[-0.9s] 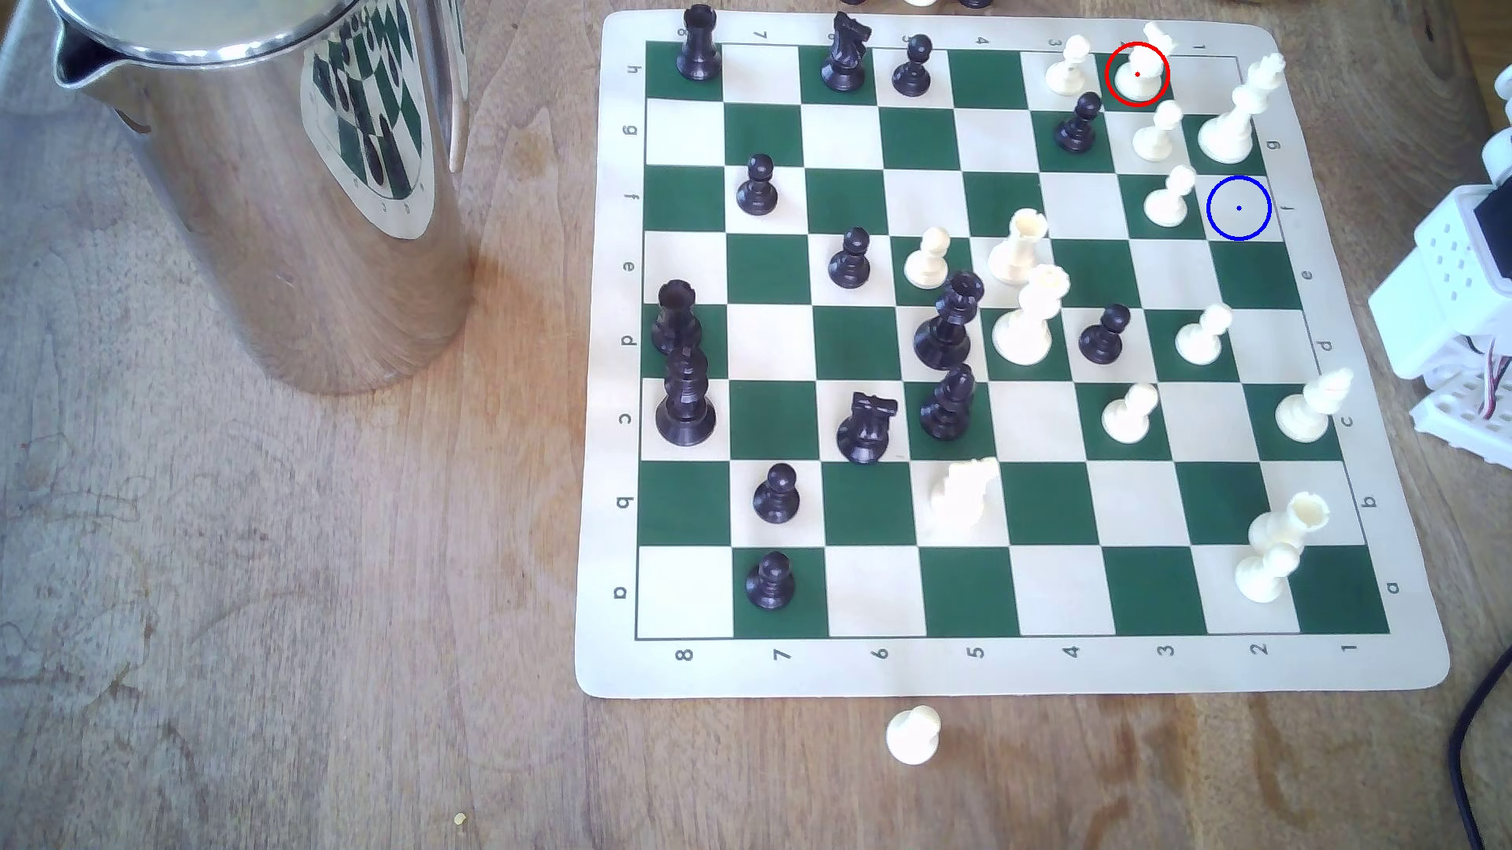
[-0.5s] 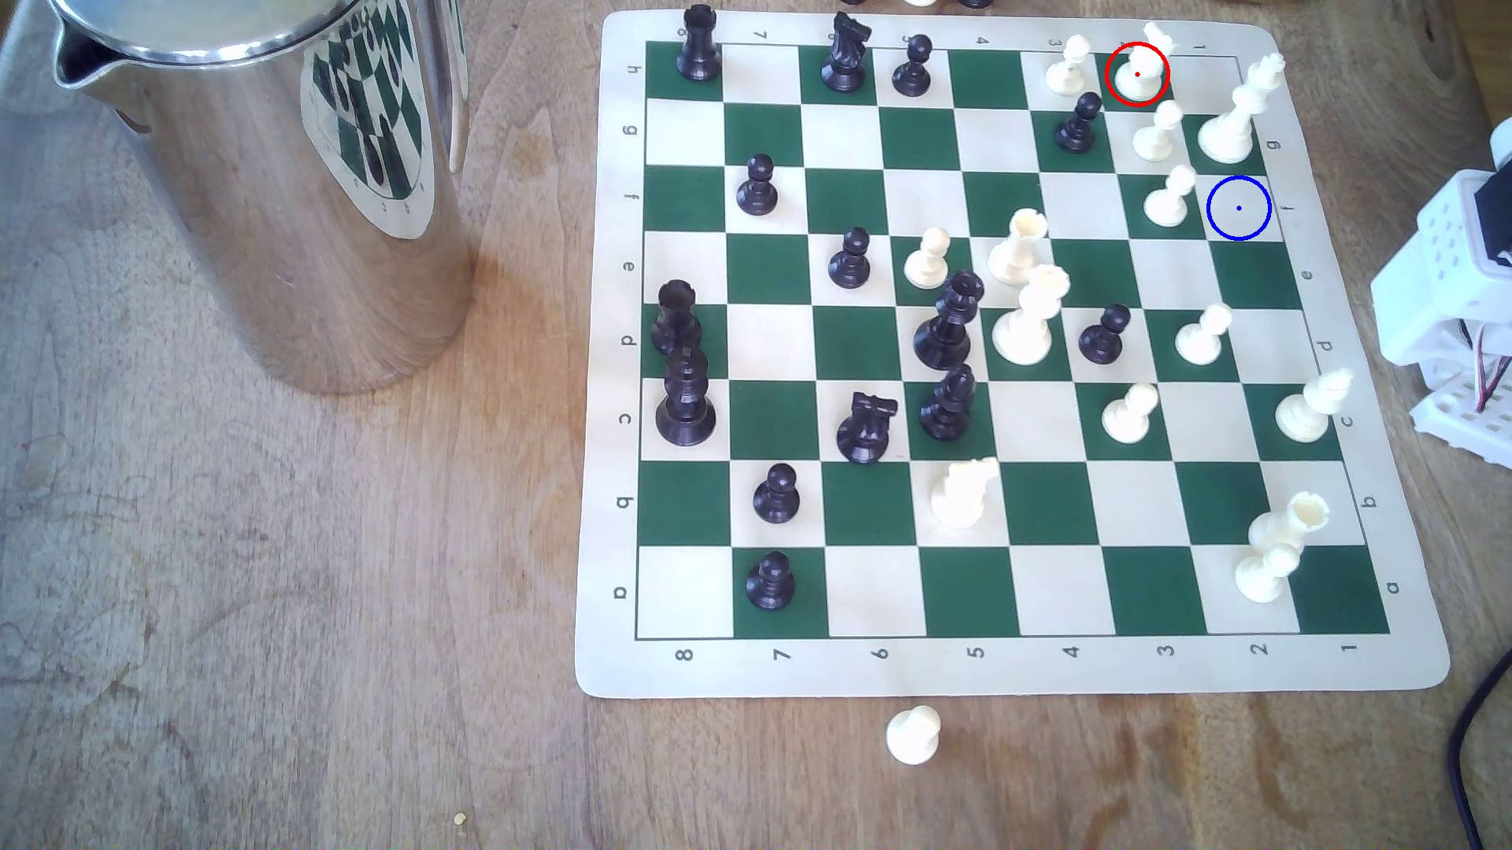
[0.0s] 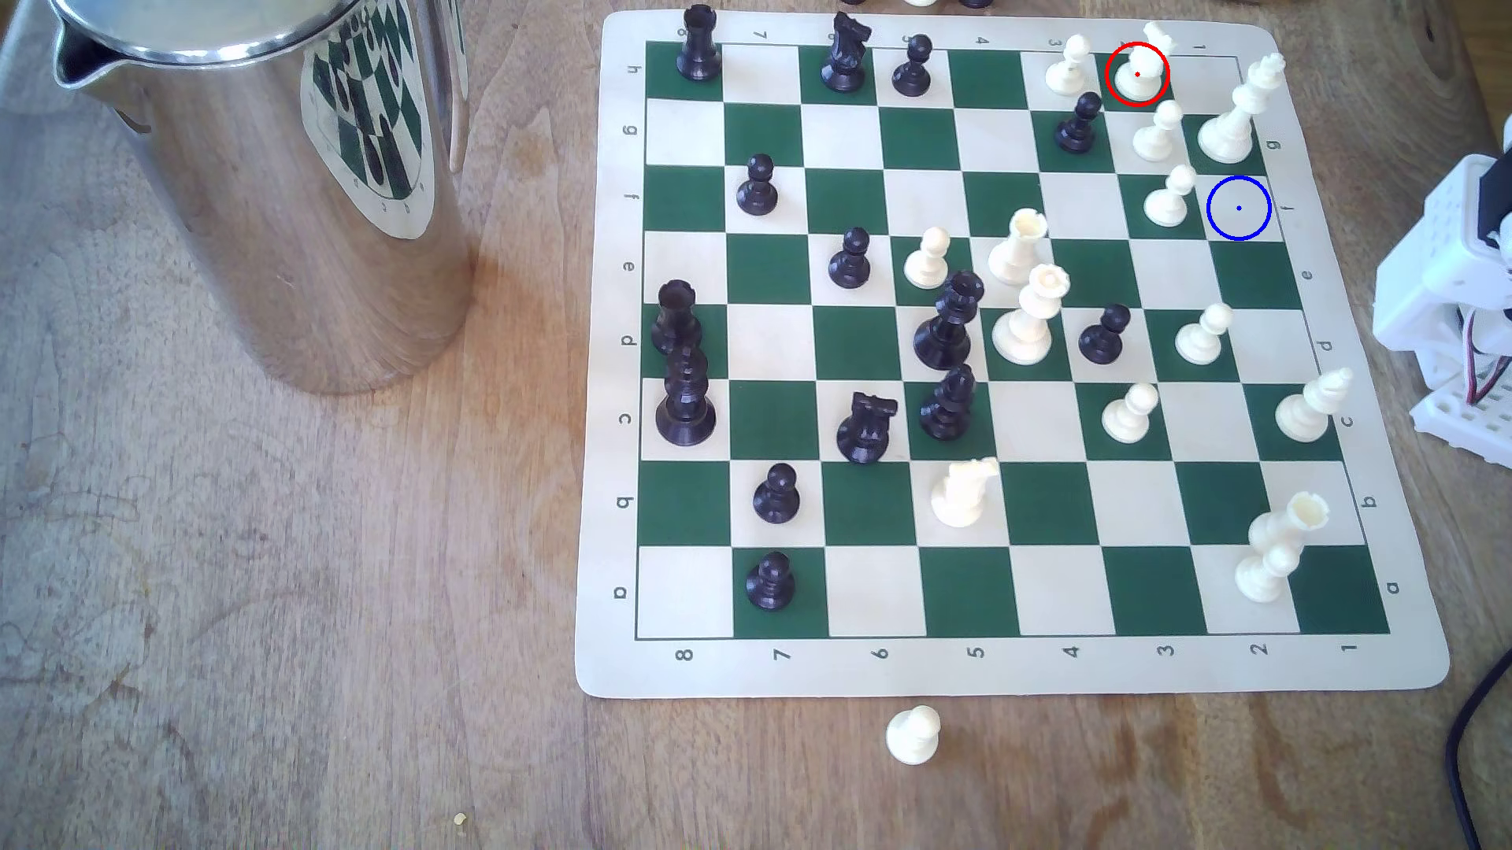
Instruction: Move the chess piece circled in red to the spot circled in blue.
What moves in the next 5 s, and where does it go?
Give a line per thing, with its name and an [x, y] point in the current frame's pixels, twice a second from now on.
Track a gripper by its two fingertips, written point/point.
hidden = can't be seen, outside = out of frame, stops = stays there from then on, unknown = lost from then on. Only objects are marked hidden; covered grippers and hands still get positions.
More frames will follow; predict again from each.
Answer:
white knight chess piece: [1143, 64] [1143, 64] [1143, 64] [1143, 64] [1143, 64] [1145, 65] [1147, 65] [1151, 63] [1165, 45] [1250, 33] [1328, 76]
gripper: outside outside outside [1221, 22]/[1247, 2] [1179, 49]/[1198, 34] [1154, 50]/[1174, 34] [1136, 64]/[1154, 51] [1134, 53]/[1138, 50] [1149, 37]/[1154, 34] outside [1316, 78]/[1320, 74]

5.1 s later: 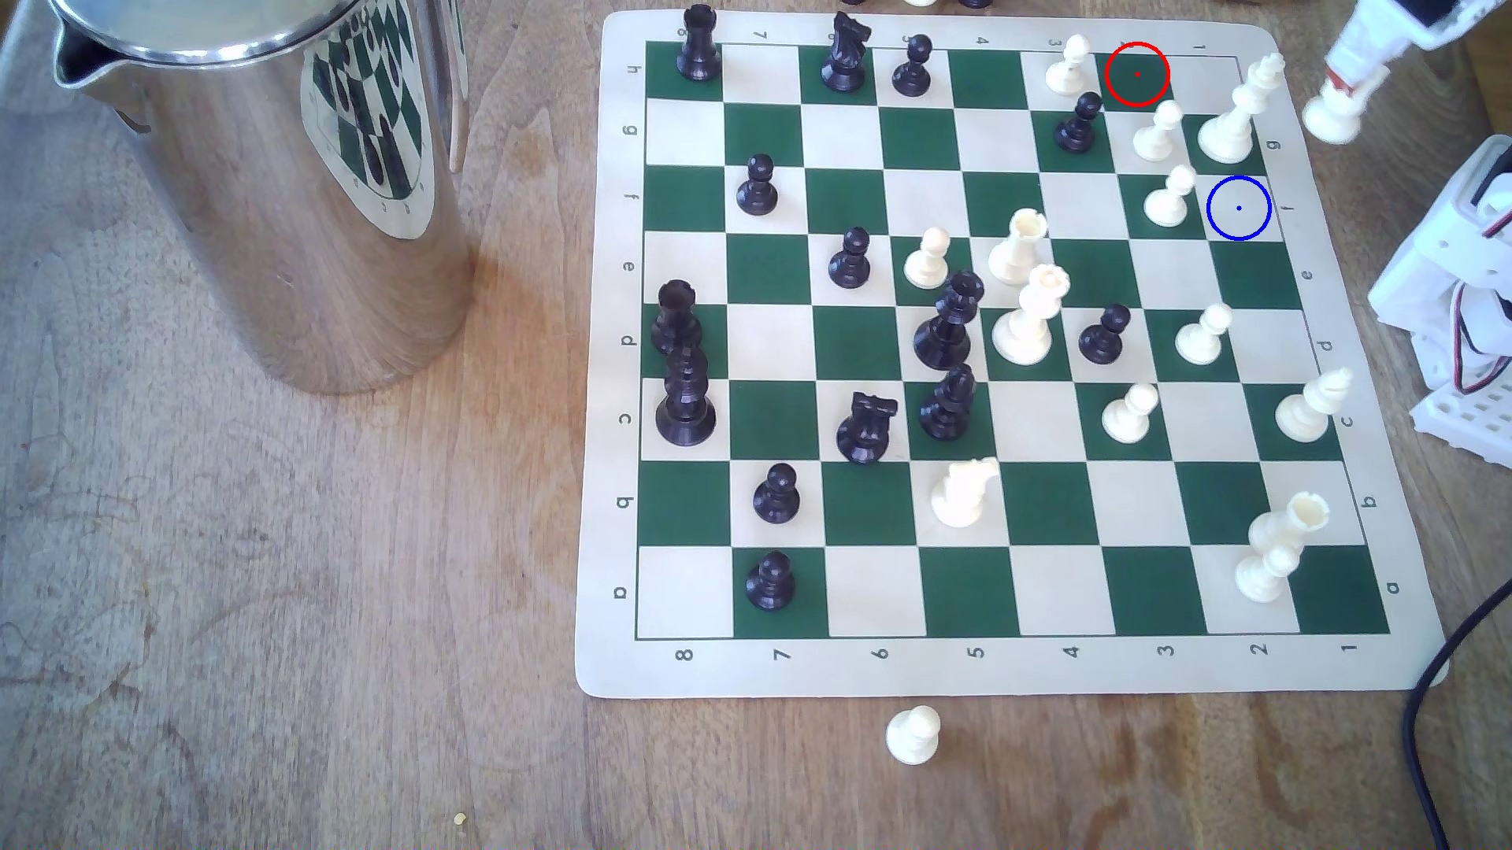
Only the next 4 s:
white knight chess piece: [1342, 101] [1321, 168] [1278, 198] [1252, 196] stops
gripper: [1329, 98]/[1334, 93] [1307, 161]/[1310, 157] [1270, 188]/[1274, 184] [1237, 197]/[1241, 193] [1241, 196]/[1245, 192] [1233, 187]/[1237, 183] [1235, 193]/[1248, 176] [1290, 207]/[1305, 187] [1343, 219]/[1351, 192]

